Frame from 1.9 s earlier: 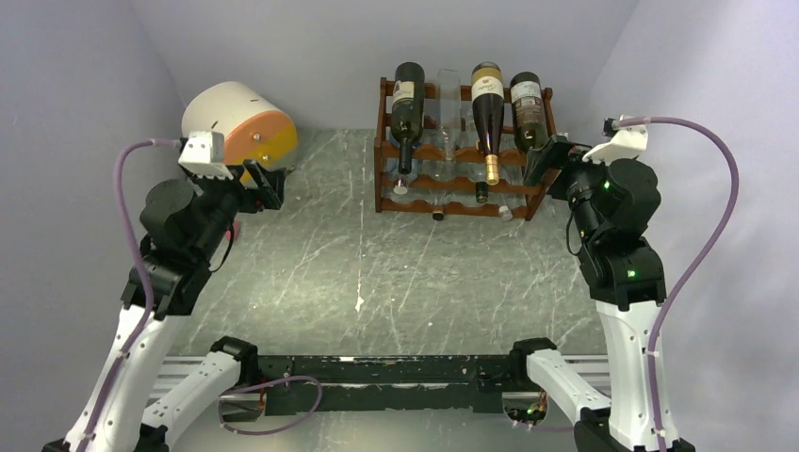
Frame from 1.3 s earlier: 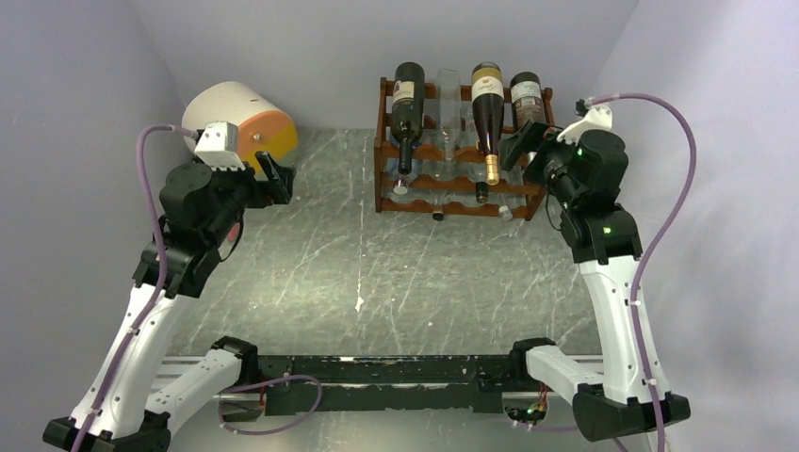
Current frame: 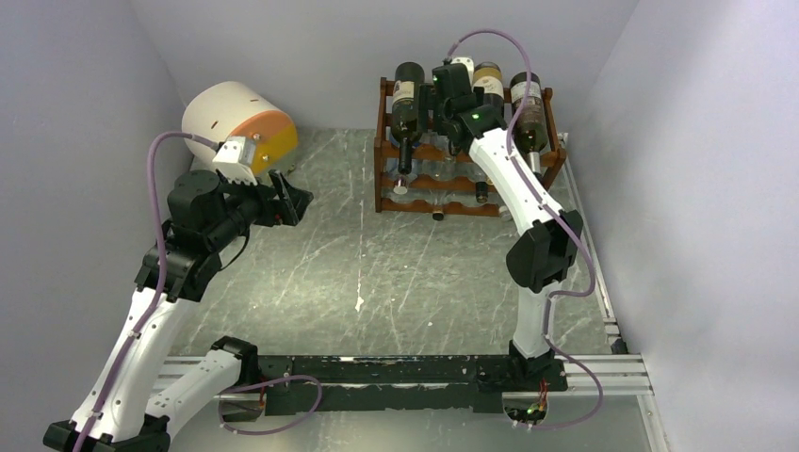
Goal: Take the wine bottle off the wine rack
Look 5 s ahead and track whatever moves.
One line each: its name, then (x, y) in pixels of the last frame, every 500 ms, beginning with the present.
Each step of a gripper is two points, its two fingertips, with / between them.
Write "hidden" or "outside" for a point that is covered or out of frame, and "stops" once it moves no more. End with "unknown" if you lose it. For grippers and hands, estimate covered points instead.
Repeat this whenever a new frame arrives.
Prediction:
clear glass bottle: (449, 111) (449, 111) (448, 109) (453, 102) (462, 91) (414, 153) (384, 218) (389, 256) (391, 263) (388, 263) (380, 256)
robot's left gripper: (278, 191)/(312, 194) (278, 192)/(312, 195) (282, 193)/(315, 197) (285, 194)/(318, 197) (292, 194)/(324, 199) (319, 188)/(341, 211) (334, 216)/(352, 251) (379, 245)/(383, 285) (383, 238)/(383, 276) (379, 248)/(379, 272) (370, 245)/(377, 270)
robot's right gripper: (429, 122)/(464, 124) (437, 123)/(465, 124) (436, 124)/(458, 127) (454, 108)/(472, 119) (453, 97)/(464, 107) (406, 168)/(419, 166) (382, 240)/(396, 236) (387, 276)/(401, 272) (389, 284)/(402, 278) (385, 285)/(398, 279) (387, 245)/(412, 237)

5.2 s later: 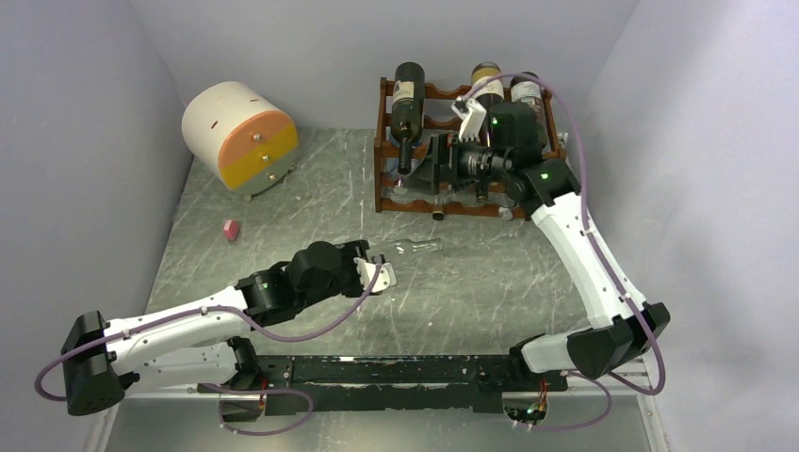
clear glass bottle: (376, 252) (341, 235) (322, 204) (327, 216) (333, 226) (335, 232) (332, 235) (300, 220) (272, 192) (270, 182) (272, 190)
robot's left gripper: (368, 245)/(376, 270) (334, 221)/(357, 233) (315, 209)/(338, 217) (322, 218)/(344, 229) (320, 206)/(354, 220) (325, 208)/(356, 219) (325, 209)/(347, 217) (292, 201)/(316, 204) (259, 179)/(282, 177) stops
robot's right gripper: (404, 184)/(431, 178) (429, 167)/(463, 163) (371, 196)/(397, 179) (308, 173)/(327, 162) (309, 178)/(319, 171) (313, 184)/(322, 176) (307, 188)/(337, 166) (358, 175)/(399, 159) (436, 182)/(481, 172) (430, 188)/(474, 178) (430, 189)/(474, 179)

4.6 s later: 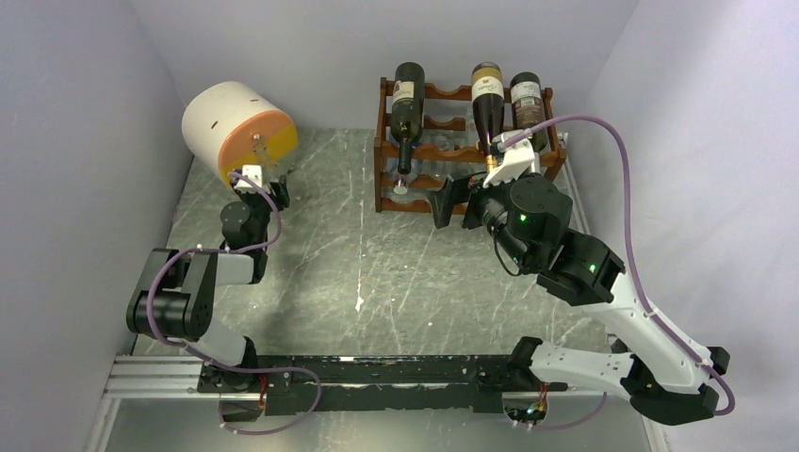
robot's left gripper: (263, 174)/(285, 176) (257, 177)/(292, 179) (251, 174)/(287, 173) (238, 175)/(275, 169) (248, 161)/(286, 165) (286, 173)/(319, 193) (279, 173)/(313, 195) (280, 174)/(314, 195) stops
robot's right gripper: (430, 189)/(474, 179) (428, 191)/(472, 181) (426, 198)/(469, 187) (405, 198)/(447, 185) (380, 188)/(422, 176) (410, 148)/(448, 151) (395, 121)/(431, 129) (389, 122)/(417, 130) (389, 115)/(415, 126) (396, 113)/(417, 127) (409, 109)/(423, 125)

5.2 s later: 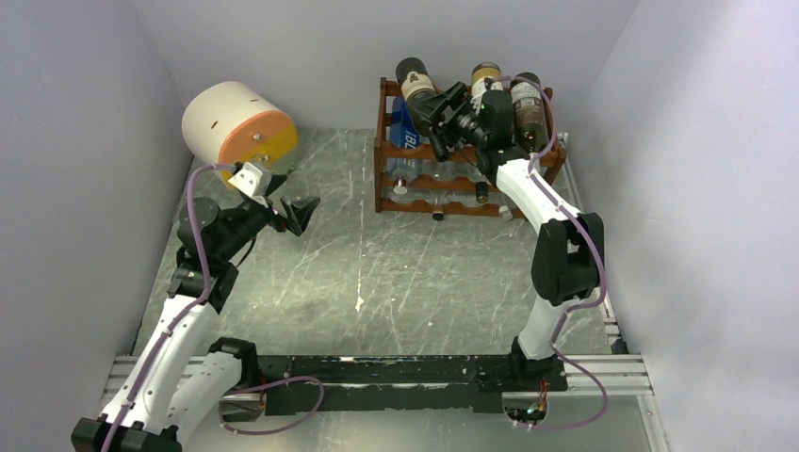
dark green wine bottle with black neck: (422, 102) (414, 102) (414, 127) (413, 184) (388, 240) (387, 259) (384, 263) (380, 264) (372, 262) (367, 261) (365, 258)
robot's left gripper: (287, 177)/(318, 198) (297, 179)/(325, 203) (332, 202)/(351, 238) (348, 215)/(361, 258) (378, 232)/(380, 276) (397, 244)/(395, 283) (394, 250)/(393, 282) (391, 246)/(393, 280) (383, 246)/(388, 279) (379, 243)/(387, 274) (377, 238)/(387, 268)
robot's right gripper: (413, 105)/(425, 123) (409, 104)/(417, 123) (416, 133)/(421, 149) (410, 190)/(420, 205) (379, 253)/(397, 259) (384, 269)/(404, 271) (380, 272)/(400, 273) (380, 269)/(404, 267) (395, 250)/(425, 246) (413, 230)/(443, 229) (408, 245)/(430, 243)

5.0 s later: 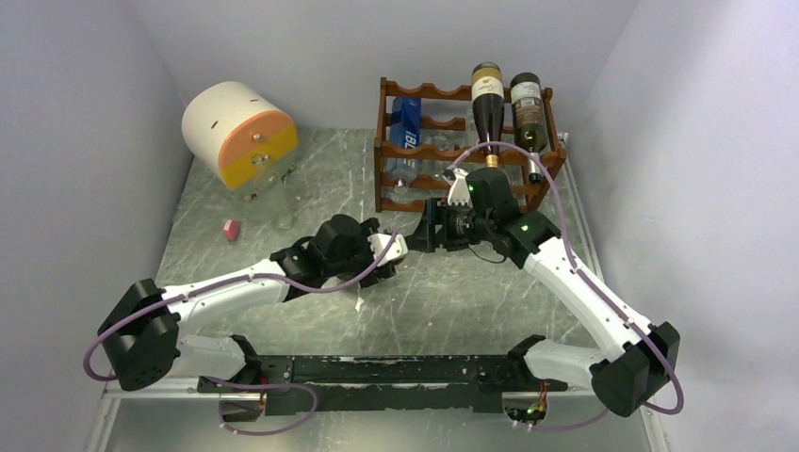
dark green wine bottle with black neck: (365, 258) (365, 258) (368, 257) (368, 257) (366, 256) (358, 253) (339, 233) (321, 202) (313, 195) stops
robot's left gripper: (377, 238)/(387, 268) (377, 241)/(386, 272) (393, 231)/(404, 266) (403, 230)/(411, 261) (406, 236)/(409, 247) (394, 230)/(399, 242) (355, 196)/(364, 204) (321, 160)/(332, 165) (307, 156)/(318, 160) (298, 157)/(319, 160) (281, 152)/(320, 158)
robot's right gripper: (408, 245)/(430, 243) (410, 245)/(417, 244) (404, 246)/(412, 244) (399, 244)/(408, 242) (397, 239)/(406, 237) (387, 219)/(418, 213) (421, 188)/(458, 185) (427, 189)/(465, 188) (430, 193)/(467, 192) (425, 196)/(462, 195) (420, 197)/(457, 194)

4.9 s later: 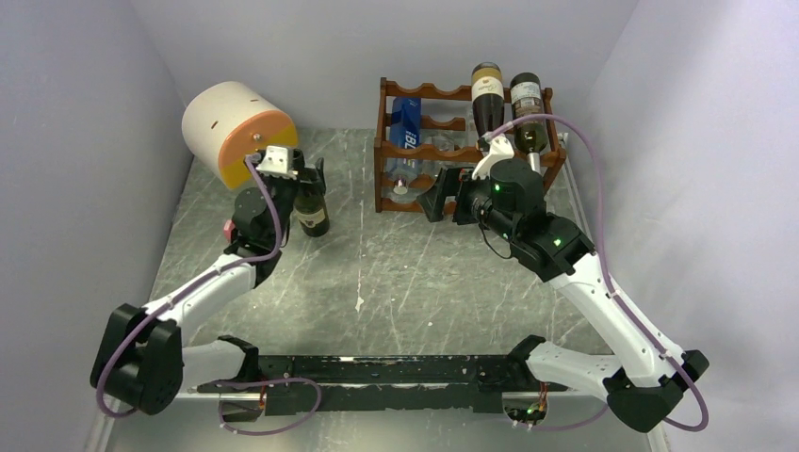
robot's left gripper: (282, 152)/(321, 158) (273, 156)/(313, 167) (269, 166)/(309, 187) (268, 177)/(307, 200) (272, 181)/(310, 205) (280, 183)/(315, 206) stops
robot's right gripper: (420, 197)/(457, 194) (417, 197)/(454, 194) (435, 179)/(477, 178) (470, 151)/(512, 157) (475, 132)/(509, 141) (473, 132)/(501, 139) (471, 131)/(497, 137) (472, 127)/(494, 133) (469, 119)/(488, 129) (467, 122)/(482, 134) (464, 121)/(477, 133)

